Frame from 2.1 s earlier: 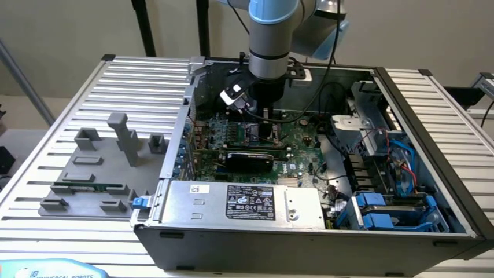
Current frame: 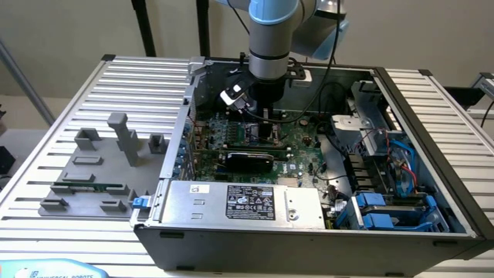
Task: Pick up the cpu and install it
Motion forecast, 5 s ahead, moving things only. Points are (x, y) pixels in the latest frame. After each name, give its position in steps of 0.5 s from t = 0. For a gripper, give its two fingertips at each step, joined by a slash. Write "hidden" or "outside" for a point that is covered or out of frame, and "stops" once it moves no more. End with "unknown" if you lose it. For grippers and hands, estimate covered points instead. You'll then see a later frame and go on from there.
gripper: (263, 142)/(262, 129) (263, 142)/(262, 127) (263, 143)/(262, 126) (263, 141)/(263, 124) (264, 138)/(263, 121) (264, 134)/(263, 122) (264, 131)/(264, 125) stops

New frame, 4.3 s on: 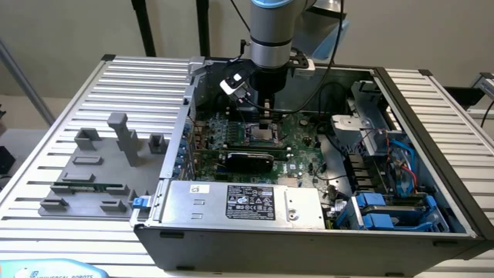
gripper: (264, 128)/(264, 128) (264, 128)/(264, 128) (264, 128)/(264, 128) (272, 125)/(272, 125) (281, 120)/(281, 120) (290, 117)/(290, 117) (299, 117)/(299, 117) (308, 118)/(308, 117) (309, 121)/(309, 121) (308, 124)/(308, 123) (304, 124)/(304, 124)

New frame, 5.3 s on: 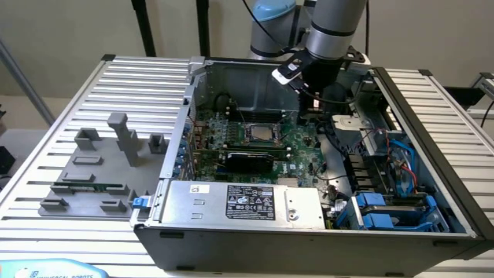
metal CPU socket cover frame: (284, 127) (283, 127) (279, 125) (271, 126) (262, 132) stops
gripper: (300, 124)/(300, 124) (294, 123)/(294, 123) (289, 123)/(288, 123) (282, 123)/(282, 122) (276, 122)/(276, 122) (269, 122)/(269, 122) (262, 122)/(262, 122) (255, 122)/(255, 122) (253, 125)/(253, 125) (251, 128)/(251, 127) (249, 129)/(249, 129)

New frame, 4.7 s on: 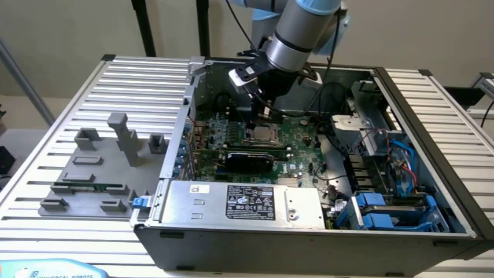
gripper: (250, 128)/(250, 128) (249, 130)/(249, 129) (248, 132)/(248, 132) (248, 133)/(248, 133) (247, 134)/(247, 133) (247, 134)/(247, 134) (247, 132)/(247, 131) (245, 129)/(245, 129) (237, 127)/(237, 127) (231, 126)/(231, 126) (226, 125)/(226, 125)

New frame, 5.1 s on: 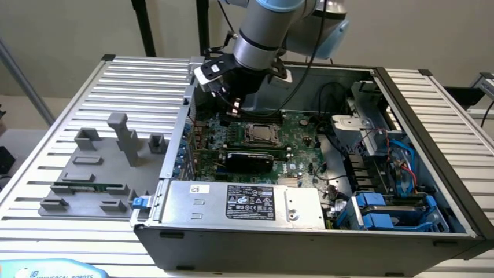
gripper: (225, 125)/(225, 125) (222, 125)/(222, 124) (223, 122)/(223, 122) (223, 117)/(223, 117) (223, 114)/(223, 114) (224, 113)/(224, 113) (225, 112)/(225, 112) (226, 109)/(226, 109) (227, 107)/(227, 106) (229, 105)/(229, 105) (232, 104)/(232, 104)

